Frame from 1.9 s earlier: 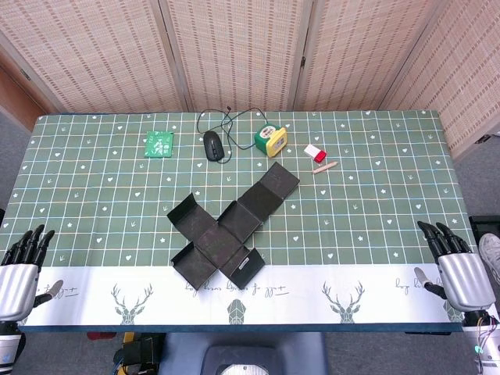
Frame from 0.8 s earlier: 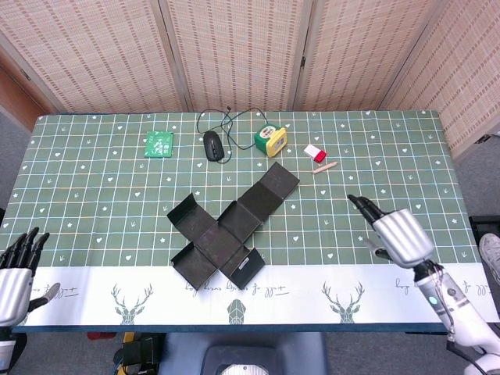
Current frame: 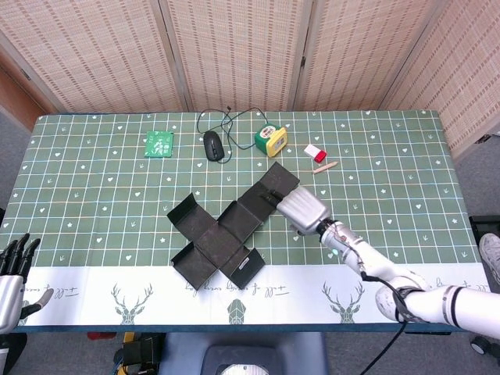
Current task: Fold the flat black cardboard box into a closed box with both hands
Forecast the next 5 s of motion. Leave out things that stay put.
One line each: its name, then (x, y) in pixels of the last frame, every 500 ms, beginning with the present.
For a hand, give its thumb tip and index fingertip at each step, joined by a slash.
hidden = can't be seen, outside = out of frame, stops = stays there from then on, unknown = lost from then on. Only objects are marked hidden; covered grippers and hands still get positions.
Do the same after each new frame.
black cardboard box: (230, 229) (230, 229) (233, 230) (233, 230) (234, 231) (240, 239) (245, 245) (245, 245) (245, 244) (242, 243) (232, 238)
left hand: (52, 289)/(40, 239) (48, 291)/(34, 241) (50, 292)/(36, 242) (52, 292)/(39, 242) (53, 292)/(40, 242) (58, 287)/(48, 237) (95, 262)/(99, 222) (143, 252)/(160, 214) (175, 253)/(198, 211) (183, 244)/(201, 204) (170, 229)/(184, 190)
right hand: (291, 227)/(259, 195) (262, 233)/(237, 213) (273, 239)/(254, 223) (267, 241)/(246, 222) (264, 246)/(242, 227) (268, 257)/(249, 240) (284, 239)/(263, 216) (300, 223)/(278, 197) (309, 222)/(286, 196) stops

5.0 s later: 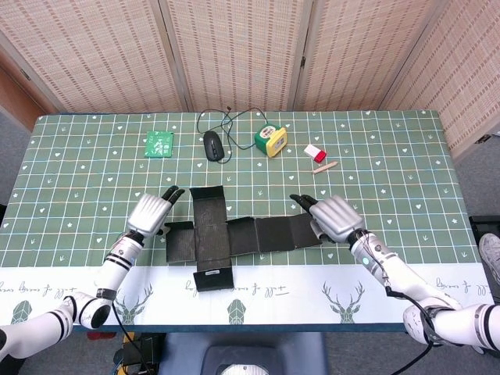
left hand: (170, 229)/(184, 190) (140, 225)/(147, 187) (118, 236)/(121, 195) (111, 244)/(113, 201) (112, 246)/(115, 203) (113, 247)/(117, 204) (114, 248)/(117, 205) (114, 245)/(118, 205) (129, 245)/(143, 205) (148, 250)/(167, 210) (164, 253)/(184, 214)
right hand: (312, 222)/(290, 196) (312, 237)/(288, 201) (290, 242)/(271, 210) (274, 241)/(260, 213) (268, 240)/(256, 214) stops

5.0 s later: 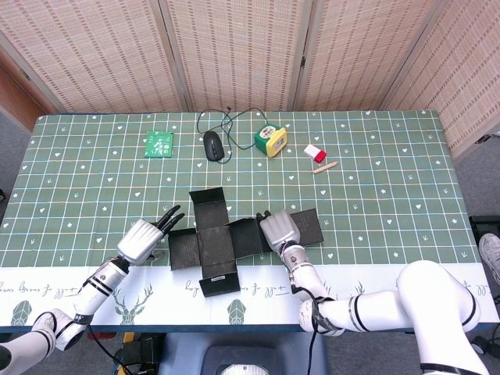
black cardboard box: (235, 241) (234, 241) (234, 241) (231, 245) (228, 249) (225, 250) (220, 249) (215, 251) (209, 253) (201, 250) (191, 236)
left hand: (164, 253)/(184, 214) (171, 252)/(191, 216) (178, 261)/(195, 212) (186, 268)/(198, 213) (194, 275)/(205, 222) (197, 280)/(208, 228) (200, 287)/(210, 235) (201, 289)/(205, 241) (200, 288)/(200, 244) (195, 282)/(193, 241) (184, 270)/(180, 229)
right hand: (268, 238)/(258, 214) (267, 239)/(257, 215) (261, 237)/(249, 212) (246, 240)/(232, 217) (237, 248)/(221, 225) (231, 251)/(214, 231) (226, 251)/(209, 233) (220, 252)/(199, 235) (220, 251)/(197, 232) (232, 252)/(206, 228) (262, 255)/(231, 221)

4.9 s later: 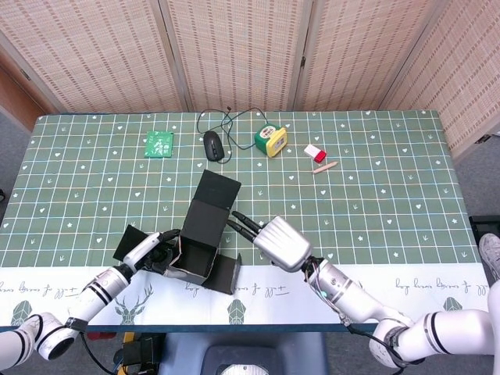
black cardboard box: (193, 241) (181, 219) (180, 210) (181, 211) (182, 214) (183, 225) (183, 235) (181, 244) (183, 249) (187, 250) (192, 249)
left hand: (187, 274)/(184, 233) (174, 255)/(168, 215) (173, 246)/(165, 205) (172, 248)/(165, 207) (173, 252)/(167, 210) (179, 262)/(173, 221) (181, 274)/(176, 232) (182, 280)/(178, 240) (180, 286)/(179, 245) (182, 291)/(182, 248) (184, 293)/(184, 248)
right hand: (259, 255)/(227, 222) (277, 255)/(247, 217) (258, 253)/(236, 211) (243, 254)/(223, 214) (225, 256)/(206, 217) (206, 259)/(181, 225) (197, 266)/(172, 236) (192, 273)/(166, 248) (194, 278)/(168, 253) (196, 283)/(171, 260) (200, 287)/(181, 267)

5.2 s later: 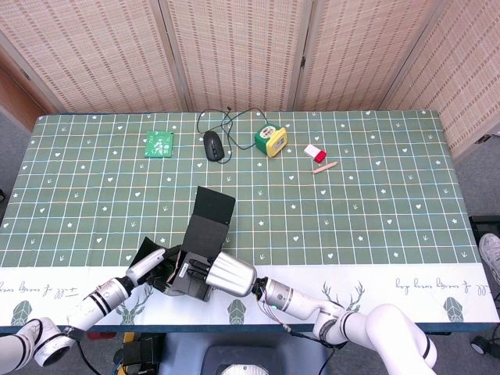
black cardboard box: (193, 249) (195, 250) (196, 251) (198, 252) (201, 251) (205, 250) (205, 248) (205, 248) (204, 248) (199, 242) (192, 237)
left hand: (184, 293)/(185, 248) (186, 295)/(187, 249) (187, 295)/(188, 249) (188, 297)/(191, 249) (189, 297)/(192, 247) (190, 295)/(195, 245) (189, 292)/(195, 241) (184, 292)/(191, 238) (174, 285)/(177, 230) (167, 281)/(167, 225) (164, 279)/(163, 223)
right hand: (202, 288)/(187, 270) (203, 288)/(190, 273) (205, 289)/(191, 273) (206, 291)/(194, 279) (208, 293)/(198, 282) (210, 294)/(197, 281) (221, 292)/(190, 270) (246, 293)/(216, 257) (241, 305)/(224, 255) (227, 288)/(219, 235) (224, 273)/(216, 222)

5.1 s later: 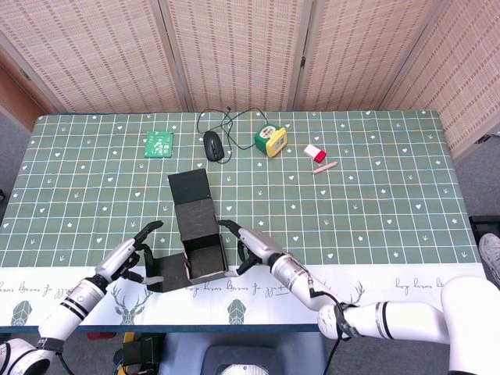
black cardboard box: (191, 237) (191, 237) (189, 237) (200, 218) (215, 195) (217, 191) (215, 196) (213, 206) (212, 216) (215, 225) (213, 234)
left hand: (163, 278)/(162, 223) (165, 280)/(165, 224) (161, 277)/(159, 222) (143, 259)/(132, 204) (129, 239)/(108, 183) (154, 243)/(140, 180) (171, 243)/(160, 177) (179, 248)/(177, 189) (189, 260)/(200, 217) (195, 269)/(212, 241) (196, 285)/(215, 254)
right hand: (225, 273)/(217, 223) (230, 284)/(223, 234) (216, 280)/(214, 230) (221, 262)/(229, 216) (232, 247)/(249, 200) (229, 248)/(248, 198) (224, 256)/(240, 207) (222, 264)/(235, 216) (223, 271)/(232, 224) (227, 277)/(234, 230) (230, 284)/(234, 237)

